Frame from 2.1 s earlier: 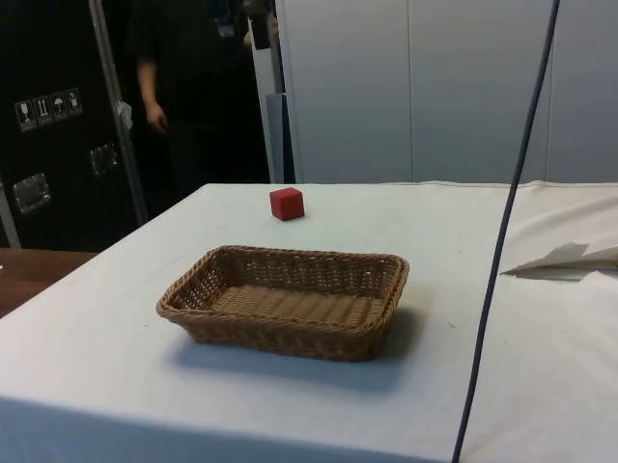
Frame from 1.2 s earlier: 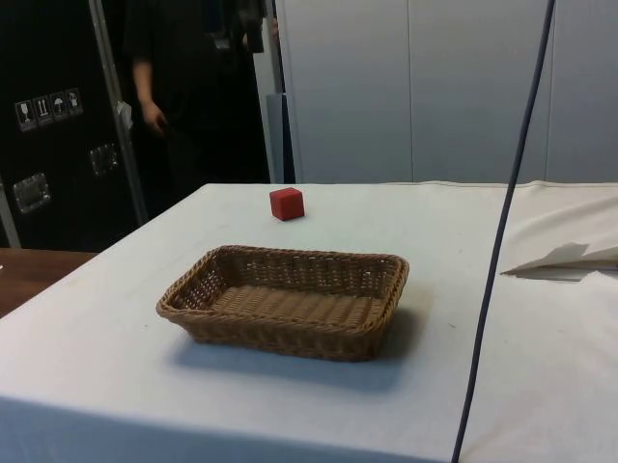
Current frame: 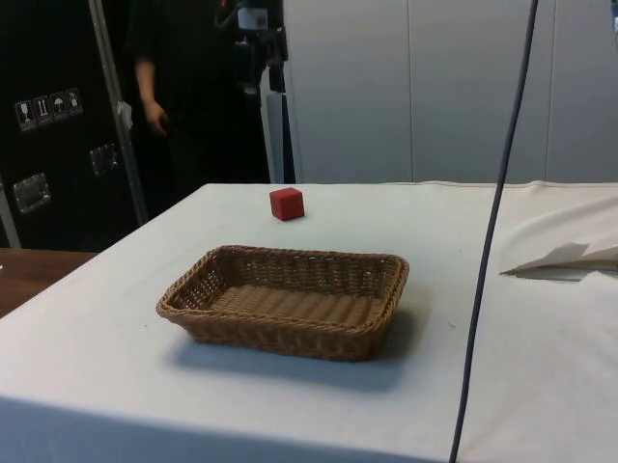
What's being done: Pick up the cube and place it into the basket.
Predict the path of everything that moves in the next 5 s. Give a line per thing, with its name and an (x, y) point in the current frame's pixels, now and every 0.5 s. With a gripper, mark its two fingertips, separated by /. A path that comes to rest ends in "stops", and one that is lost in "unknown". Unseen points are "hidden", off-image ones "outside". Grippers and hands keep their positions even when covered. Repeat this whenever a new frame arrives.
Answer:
red cube: (287, 204) (287, 204) (287, 204) (287, 204) (287, 204) (287, 204) (287, 204) (287, 204) (287, 203) (288, 200) (288, 190)
robot gripper: (253, 106)/(278, 92) (251, 121)/(279, 105) (253, 133)/(281, 118) (256, 149)/(287, 133) (261, 162)/(293, 145) (265, 175)/(298, 159) (267, 188)/(302, 172) (267, 198)/(304, 183) (268, 205)/(304, 189) (271, 205)/(300, 192) (272, 195)/(296, 184)

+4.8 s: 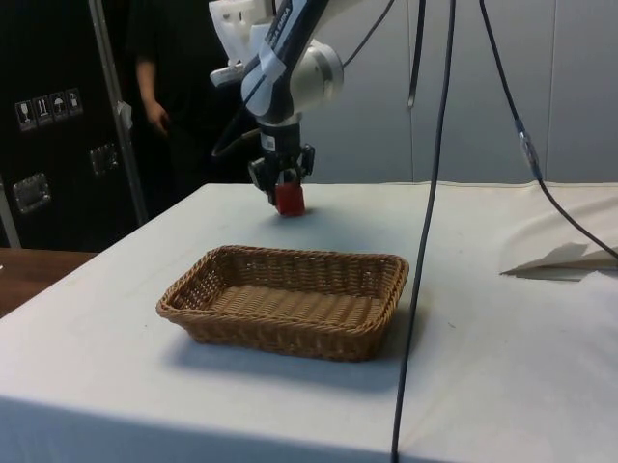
red cube: (289, 199) (287, 176) (284, 157) (281, 144) (276, 134) (272, 133) (269, 138) (266, 144) (265, 155) (264, 166) (265, 184)
robot gripper: (273, 205)/(297, 193) (270, 182)/(295, 170) (266, 163)/(293, 151) (260, 150)/(290, 138) (254, 139)/(287, 127) (250, 138)/(285, 126) (246, 143)/(283, 130) (242, 149)/(281, 135) (241, 159)/(280, 146) (239, 170)/(279, 156) (240, 189)/(280, 173)

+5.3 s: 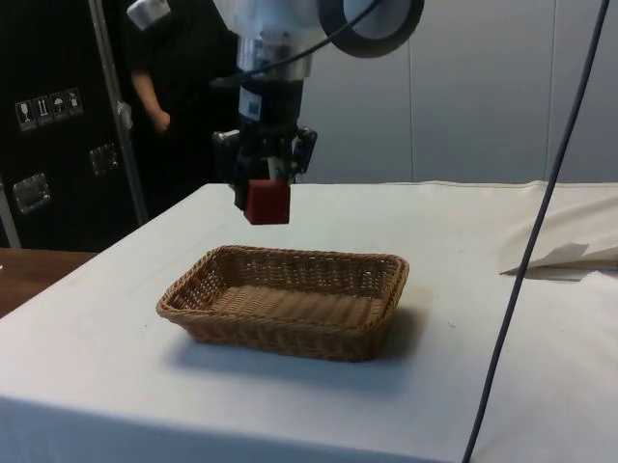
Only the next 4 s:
red cube: (267, 202) (268, 228) (270, 255) (271, 282) (276, 291) stops
robot gripper: (241, 208)/(281, 190) (243, 236)/(283, 215) (244, 263)/(285, 241) (245, 290)/(287, 266) (248, 299)/(289, 274) (240, 292)/(289, 272) (228, 276)/(286, 261) (216, 238)/(273, 223) (206, 212)/(262, 199)

